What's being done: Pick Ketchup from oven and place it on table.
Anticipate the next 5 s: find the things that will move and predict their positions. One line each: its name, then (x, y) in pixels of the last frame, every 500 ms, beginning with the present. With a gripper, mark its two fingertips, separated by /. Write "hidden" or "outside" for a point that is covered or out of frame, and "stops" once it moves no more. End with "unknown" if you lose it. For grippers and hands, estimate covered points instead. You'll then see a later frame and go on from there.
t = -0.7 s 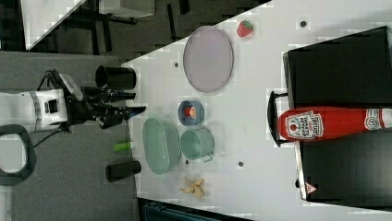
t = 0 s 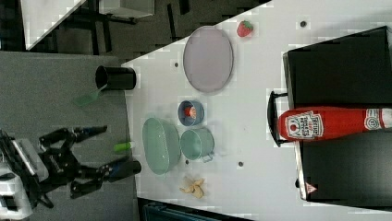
red ketchup bottle: (334, 123) (334, 123) (334, 123) (334, 123) (339, 127) (343, 129) (314, 121) (221, 98) (186, 99) (184, 107) (210, 113)
black robot gripper: (107, 128)/(129, 159) (171, 118)/(188, 153) (236, 108)/(248, 147) (300, 98)/(307, 141) (305, 108)/(310, 143) (308, 113)/(311, 145) (284, 107)/(289, 138) (205, 90)/(212, 120) (175, 94)/(185, 118) (175, 106)/(187, 122) (201, 112)/(213, 128)

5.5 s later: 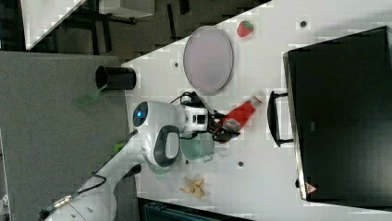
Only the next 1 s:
red ketchup bottle: (238, 119) (242, 125) (246, 130)
black robot gripper: (228, 118)/(239, 134) (177, 101)/(195, 120) (126, 85)/(151, 105)

